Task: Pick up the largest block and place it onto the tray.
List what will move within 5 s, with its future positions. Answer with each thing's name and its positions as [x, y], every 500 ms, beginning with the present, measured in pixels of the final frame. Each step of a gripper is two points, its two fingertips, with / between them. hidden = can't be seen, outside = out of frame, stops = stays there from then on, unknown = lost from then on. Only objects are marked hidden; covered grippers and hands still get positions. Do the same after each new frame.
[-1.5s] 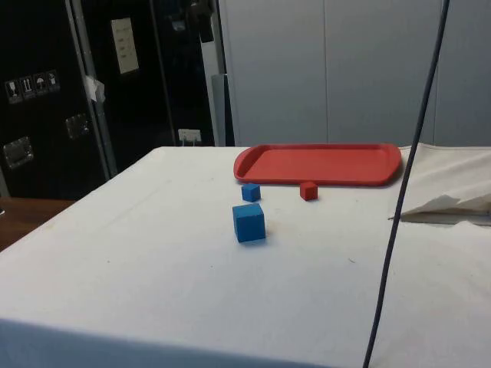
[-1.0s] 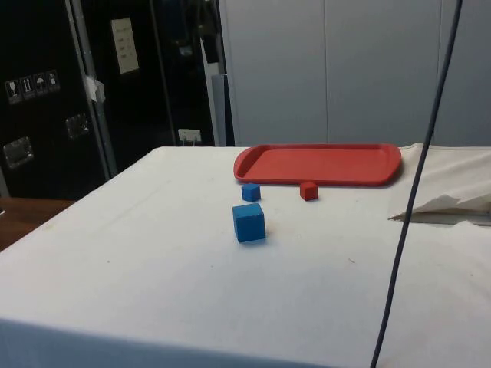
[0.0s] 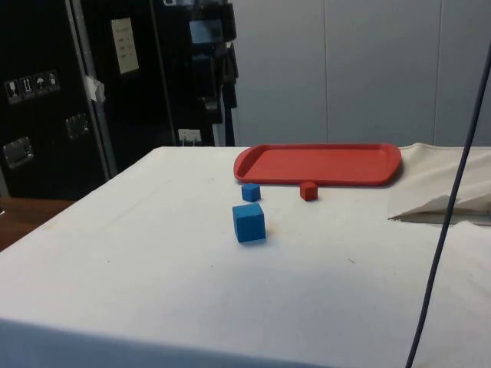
large blue block: [249, 222] [249, 222] [249, 222] [249, 222] [249, 222] [249, 222] [249, 222] [246, 216] [241, 202] [236, 180] [238, 167]
black robot gripper: [216, 122]/[231, 107] [222, 145]/[231, 128] [228, 168]/[231, 148] [237, 191]/[234, 170] [247, 212]/[242, 189] [252, 228]/[246, 203] [254, 233]/[249, 212] [252, 227]/[248, 211] [247, 213]/[243, 199] [242, 190]/[239, 177] [242, 177]/[240, 164]

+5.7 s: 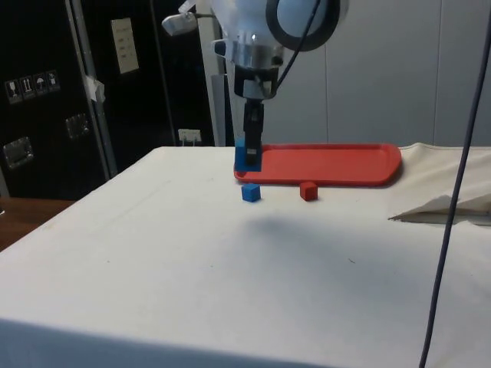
large blue block: [248, 156] [259, 149] [270, 142] [281, 138] [291, 136] [299, 140] [302, 147] [303, 153] [304, 156] stops
black robot gripper: [251, 164]/[249, 153] [262, 157]/[260, 146] [273, 151]/[271, 140] [283, 146]/[281, 136] [294, 144]/[291, 134] [301, 147]/[299, 138] [304, 154]/[303, 145] [305, 159]/[304, 149] [305, 161]/[304, 149] [299, 153]/[299, 141] [289, 139]/[290, 128]

